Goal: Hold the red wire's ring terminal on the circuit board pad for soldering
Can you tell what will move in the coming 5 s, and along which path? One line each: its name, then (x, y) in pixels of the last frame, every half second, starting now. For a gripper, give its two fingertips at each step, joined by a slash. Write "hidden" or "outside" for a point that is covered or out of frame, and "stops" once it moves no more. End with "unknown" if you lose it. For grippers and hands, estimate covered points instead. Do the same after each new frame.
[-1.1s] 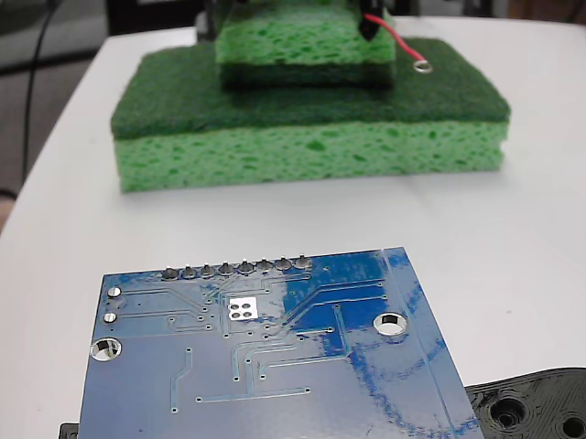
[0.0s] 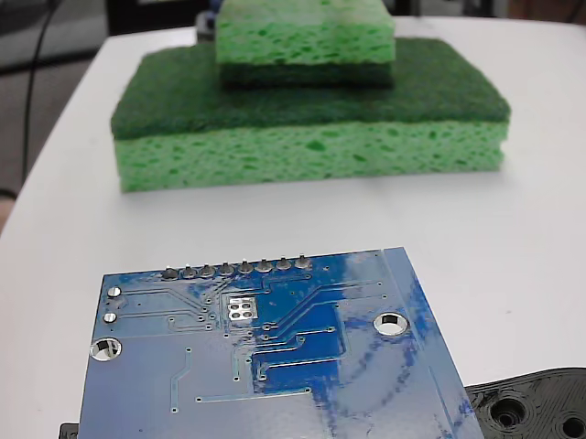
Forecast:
red wire with ring terminal: hidden hidden (278, 106) (238, 106) (209, 115) (227, 160) (235, 194) (236, 220) (236, 241) stops
black robot gripper: outside outside (18, 97)/(247, 69) (8, 103)/(218, 72) (1, 114)/(198, 81) (4, 145)/(213, 117) (9, 168)/(220, 144) (15, 185)/(221, 165) (20, 199)/(221, 182) stops

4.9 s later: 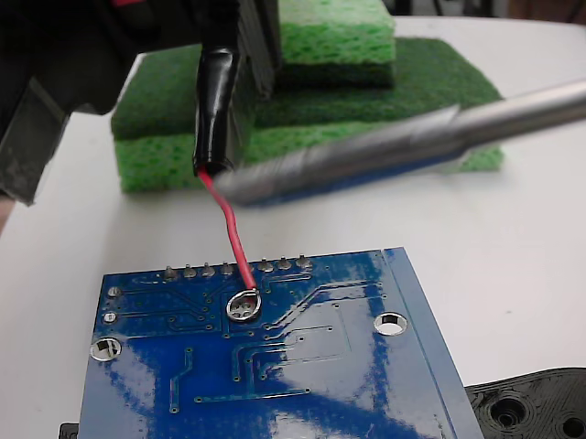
red wire with ring terminal: (233, 241) (233, 241) (233, 241) (233, 241) (233, 241) (261, 152) hidden hidden (390, 11) (378, 41) (379, 41)
metal soldering iron: (407, 146) (412, 245) (412, 253) (412, 257) (517, 151) hidden hidden hidden hidden hidden hidden
black robot gripper: (18, 199)/(218, 183) (18, 199)/(218, 183) (18, 199)/(218, 183) (18, 199)/(218, 183) (19, 200)/(219, 184) (29, 133)/(239, 103) outside outside outside (201, 38)/(352, 35) (201, 38)/(353, 35)

